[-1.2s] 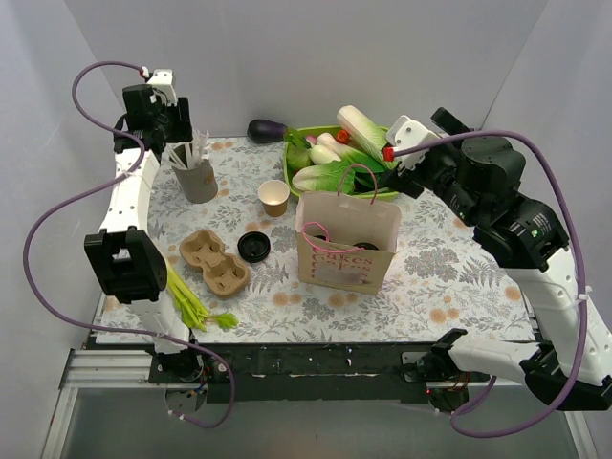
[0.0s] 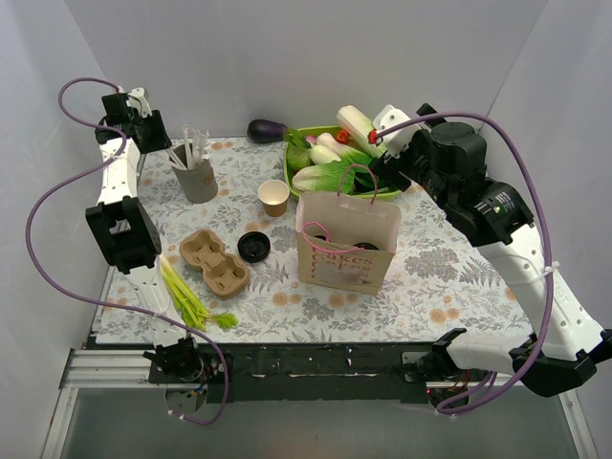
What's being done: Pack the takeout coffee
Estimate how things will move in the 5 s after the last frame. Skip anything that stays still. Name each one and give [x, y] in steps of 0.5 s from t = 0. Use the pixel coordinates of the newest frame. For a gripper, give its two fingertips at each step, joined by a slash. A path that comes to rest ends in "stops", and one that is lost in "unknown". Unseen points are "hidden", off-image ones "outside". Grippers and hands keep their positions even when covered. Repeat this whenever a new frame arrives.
white wrapped straw: [184, 169] [182, 167] [208, 165] [257, 172] [303, 183] [310, 275] [302, 327] [301, 329] [301, 329] [294, 322] [261, 219]
robot's left gripper: [160, 147]/[171, 144] [167, 142]/[169, 142] [151, 99]/[153, 99] [182, 76]/[183, 77] [287, 130]/[287, 131] [320, 137]/[324, 145] [280, 114]/[290, 121] [226, 116]/[241, 118] [205, 122]/[225, 129] [202, 124]/[223, 129] [188, 82]/[212, 86]
robot's right gripper: [395, 157]/[427, 124] [393, 157]/[423, 124] [389, 158]/[419, 125] [406, 149]/[440, 123] [399, 162]/[430, 134] [400, 171]/[431, 144] [377, 217]/[387, 183] [321, 297]/[308, 281] [303, 334]/[294, 328] [296, 326]/[296, 326] [262, 216]/[262, 216]

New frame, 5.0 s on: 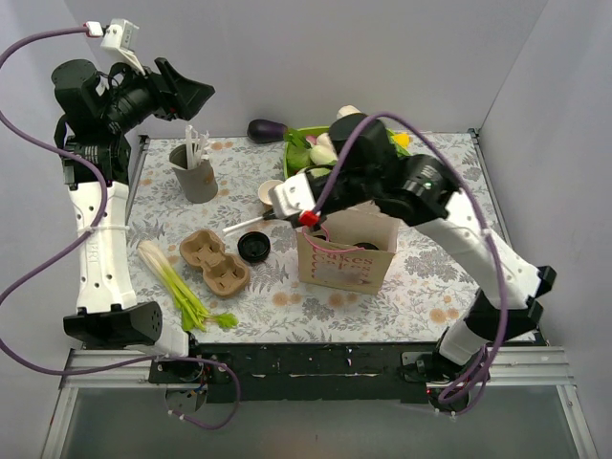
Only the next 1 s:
white wrapped straw: [261, 219] [304, 224] [331, 228]
robot's right gripper: [263, 215]/[263, 215] [321, 223]/[322, 220] [351, 147]/[384, 118]

